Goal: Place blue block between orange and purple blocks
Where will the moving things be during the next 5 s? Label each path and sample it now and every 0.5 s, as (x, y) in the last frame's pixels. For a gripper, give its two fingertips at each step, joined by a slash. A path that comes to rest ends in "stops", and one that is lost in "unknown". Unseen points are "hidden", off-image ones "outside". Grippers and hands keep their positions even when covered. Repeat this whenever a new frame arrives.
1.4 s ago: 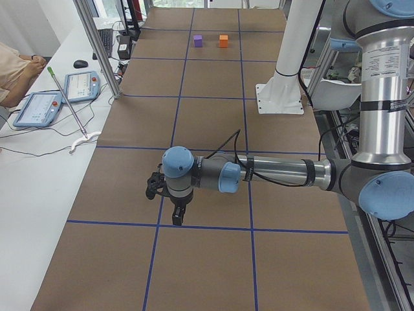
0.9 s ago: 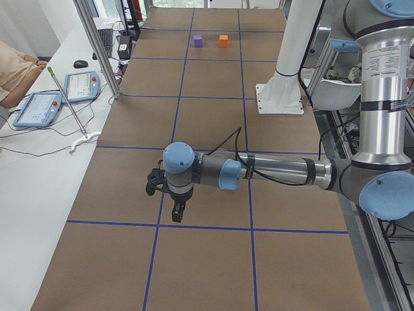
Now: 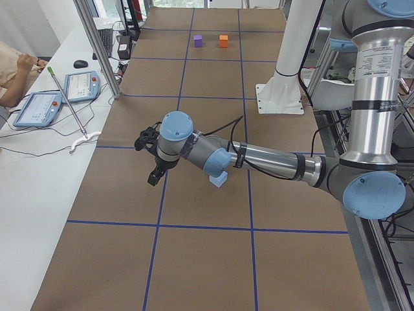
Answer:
light blue block: (218, 178) (218, 178) (218, 178) (218, 178) (218, 176) (217, 172) (212, 147) (205, 114) (200, 92) stops
robot's left gripper: (156, 182)/(169, 165) (174, 171)/(187, 157) (202, 174)/(214, 162) (213, 179)/(225, 168) (215, 185)/(227, 173) (215, 180)/(222, 172) (206, 153)/(211, 146) (200, 114)/(203, 107) (201, 97)/(202, 91) (202, 99)/(203, 92) (199, 93)/(201, 83)

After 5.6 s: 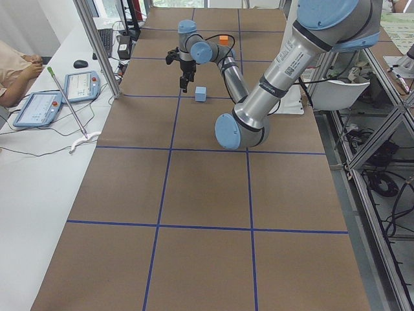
robot's left gripper: (185, 93)/(192, 83) (155, 125)/(166, 114) (148, 177)/(161, 163) (152, 213)/(162, 192) (160, 215)/(168, 192) (166, 214)/(174, 191) stops
robot's right gripper: outside outside (196, 8)/(191, 5) (193, 37)/(190, 33) (196, 67)/(194, 60) (196, 86)/(196, 77) (196, 94)/(197, 84) (196, 94)/(196, 84) (197, 95)/(197, 85) (198, 97)/(198, 89) (196, 93)/(197, 87)

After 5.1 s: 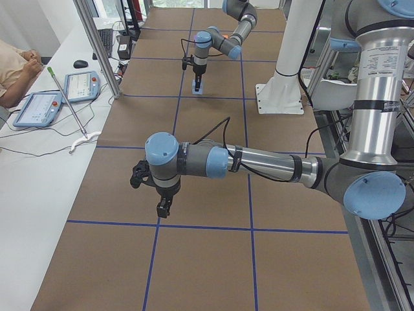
light blue block: (197, 87) (196, 63) (195, 39) (198, 29) (205, 30) (209, 35) (211, 37) (212, 40) stops
robot's left gripper: (167, 214)/(175, 191) (170, 217)/(177, 195) (173, 220)/(181, 198) stops
robot's right gripper: (195, 90)/(196, 85) (189, 62)/(189, 57) (190, 37)/(189, 33) (199, 30)/(198, 27) (204, 34)/(204, 31) (208, 38)/(208, 34) (211, 41)/(210, 37) (211, 43)/(211, 38) (212, 44)/(210, 38) (210, 39)/(208, 33) (208, 25)/(206, 19)

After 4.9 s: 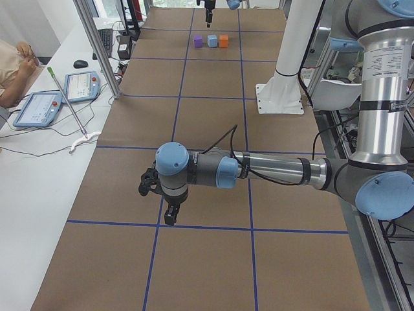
robot's left gripper: (173, 221)/(181, 198) (175, 222)/(183, 199) (175, 223)/(183, 200) (177, 225)/(184, 202) (177, 225)/(184, 202) (177, 225)/(184, 202) (179, 227)/(187, 204) stops
robot's right gripper: (208, 28)/(206, 23) (210, 13)/(208, 7) stops

